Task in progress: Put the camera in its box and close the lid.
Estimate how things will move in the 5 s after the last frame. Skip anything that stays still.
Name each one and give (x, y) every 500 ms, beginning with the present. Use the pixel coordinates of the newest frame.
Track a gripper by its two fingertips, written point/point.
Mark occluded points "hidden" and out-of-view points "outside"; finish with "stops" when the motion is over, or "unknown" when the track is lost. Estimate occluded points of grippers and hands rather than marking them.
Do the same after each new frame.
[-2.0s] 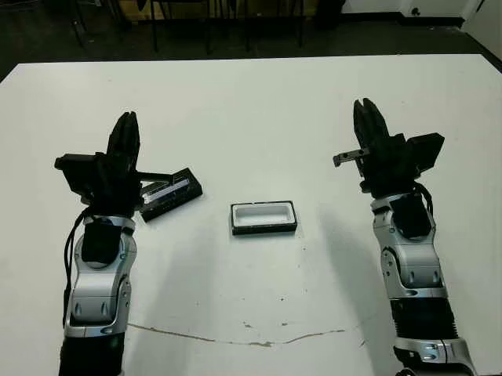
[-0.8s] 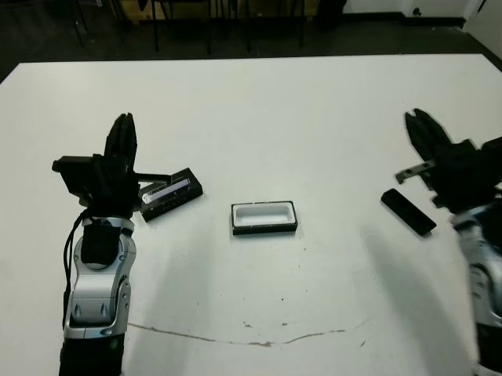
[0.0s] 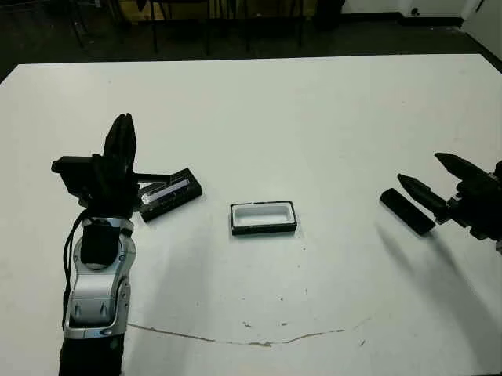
black pocket camera: (408, 211) (408, 211) (408, 211) (408, 211) (408, 211) (408, 211) (408, 212) (407, 212) (407, 180) (375, 167) (323, 182)
right gripper: (398, 175)/(435, 154) (396, 187)/(444, 161) (396, 197)/(441, 170) (393, 210)/(436, 183) (390, 220)/(433, 195) (390, 221)/(431, 198) (395, 220)/(426, 203) (400, 221)/(418, 209) (401, 190)/(413, 179) (371, 177)/(380, 164) (323, 193)/(328, 176)

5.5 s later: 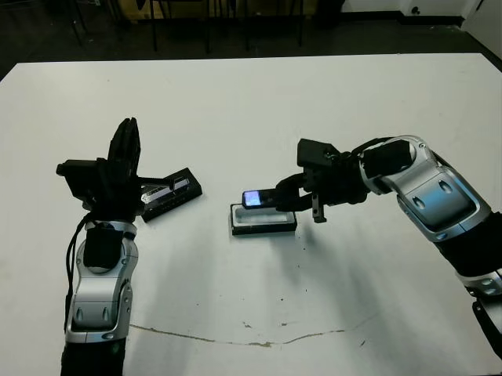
black pocket camera: (271, 197) (271, 206) (265, 208) (261, 210) (262, 213) stops
left gripper: (127, 118)/(134, 118) (127, 119)/(134, 118) (126, 119)/(133, 119) (126, 120)/(133, 119) (126, 121)/(133, 120) (126, 122)/(133, 121) (127, 122)/(134, 122) (125, 123)/(132, 122) (122, 122)/(129, 122) (116, 123)/(123, 123) (121, 117)/(133, 126)
right gripper: (276, 208)/(276, 187) (278, 215)/(276, 193) (272, 217)/(270, 196) (267, 219)/(265, 198) (267, 221)/(264, 201) (265, 224)/(261, 199) (272, 211)/(269, 167) (293, 145)/(318, 110) (311, 131)/(332, 113) (335, 138)/(344, 131) (355, 135)/(362, 132)

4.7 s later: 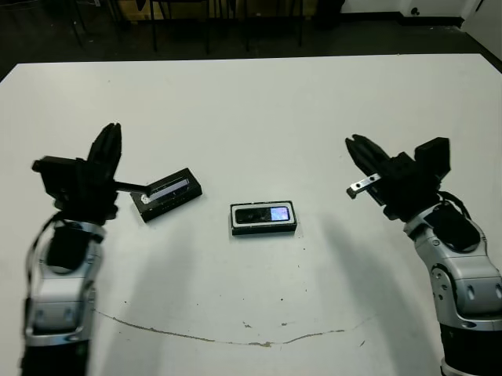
black box lid: (166, 194) (166, 194) (166, 194) (166, 194) (166, 194) (166, 194) (166, 194) (166, 194) (167, 194) (166, 201) (169, 170)
left gripper: (112, 123)/(119, 124) (126, 113)/(142, 127) (149, 145)/(170, 170) (147, 161)/(174, 187) (146, 166)/(173, 196) (144, 175)/(172, 204) (144, 181)/(171, 211) (149, 181)/(175, 211) (158, 180)/(178, 204) (157, 187)/(174, 209) (156, 157)/(175, 181)
right gripper: (346, 139)/(353, 135) (362, 133)/(369, 130) (362, 134)/(370, 131) (359, 140)/(366, 137) (356, 144)/(363, 141) (354, 146)/(361, 143) (354, 147)/(361, 144) (354, 149)/(361, 146) (355, 151)/(362, 148) stops

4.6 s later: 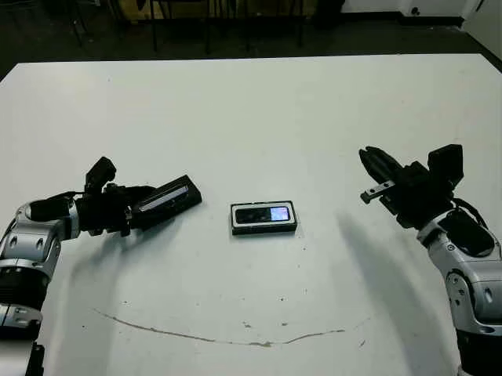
black box lid: (166, 202) (170, 162) (197, 178) (224, 193) (222, 197) (228, 201) (235, 206) (241, 210) (246, 212) (253, 212) (260, 212)
left gripper: (157, 189)/(173, 211) (156, 149)/(175, 174) (186, 164)/(202, 188) (216, 179)/(230, 203) (215, 184)/(227, 206) (220, 187)/(233, 208) (227, 192)/(239, 214) (232, 197)/(243, 219) (238, 198)/(249, 221) (245, 197)/(256, 221) (252, 197)/(263, 221)
right gripper: (359, 150)/(366, 146) (358, 150)/(366, 146) (355, 154)/(362, 150) (351, 157)/(358, 154) (351, 159)/(357, 156) stops

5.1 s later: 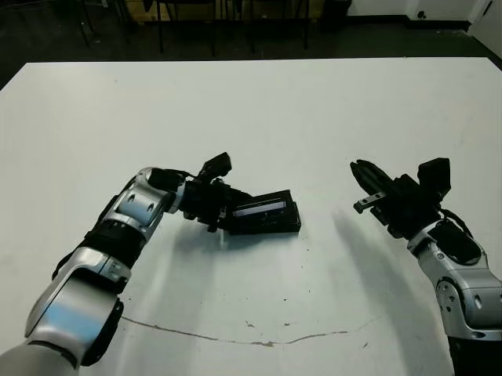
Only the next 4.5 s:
left gripper: (253, 197)/(264, 221) (256, 197)/(265, 229) (258, 197)/(266, 237) (260, 197)/(267, 244) (244, 172)/(262, 205) (228, 146)/(258, 165) (234, 155)/(259, 164) (255, 186)/(265, 189) (249, 188)/(256, 189) (174, 119)/(181, 120)
right gripper: (351, 163)/(357, 160) (351, 163)/(358, 160) (352, 163)/(359, 160) (353, 164)/(360, 161) (354, 163)/(361, 160) (354, 162)/(361, 159) (355, 160)/(362, 157) (355, 158)/(362, 155) (355, 155)/(362, 152) (351, 146)/(359, 144)

